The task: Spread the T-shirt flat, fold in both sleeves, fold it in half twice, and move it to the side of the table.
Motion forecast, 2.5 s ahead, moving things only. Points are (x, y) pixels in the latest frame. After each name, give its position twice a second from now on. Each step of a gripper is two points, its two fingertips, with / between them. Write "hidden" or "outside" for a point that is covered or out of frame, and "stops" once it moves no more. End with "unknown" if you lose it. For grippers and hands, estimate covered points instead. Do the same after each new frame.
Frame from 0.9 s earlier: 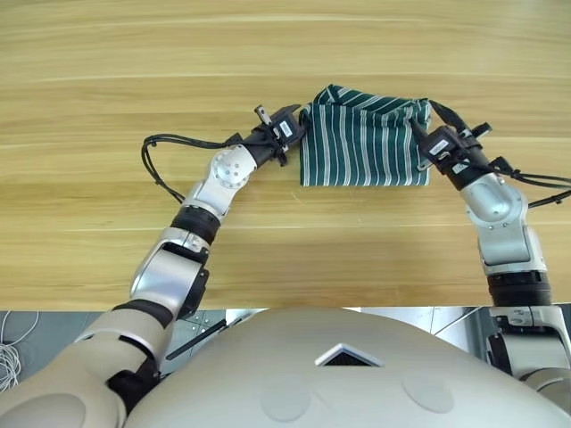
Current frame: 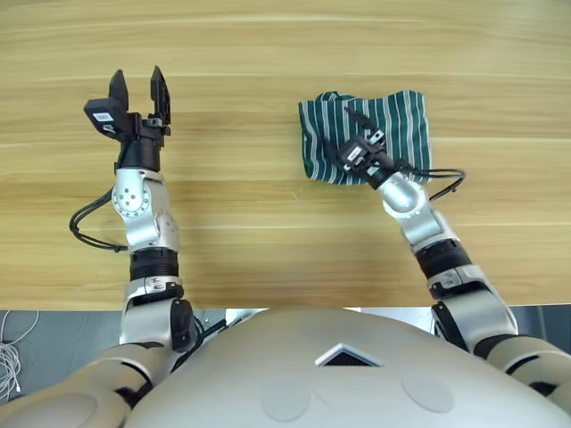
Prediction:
green striped T-shirt: (366, 139) (447, 151) (528, 163) (560, 168) stops
left gripper: (120, 70)/(157, 65) (97, 93)/(134, 86) (74, 117)/(110, 106) (131, 100)/(168, 94) (199, 74)/(237, 75) (202, 75)/(242, 77)
right gripper: (321, 136)/(345, 107) outside outside outside (368, 57)/(402, 51) (399, 72)/(430, 69)

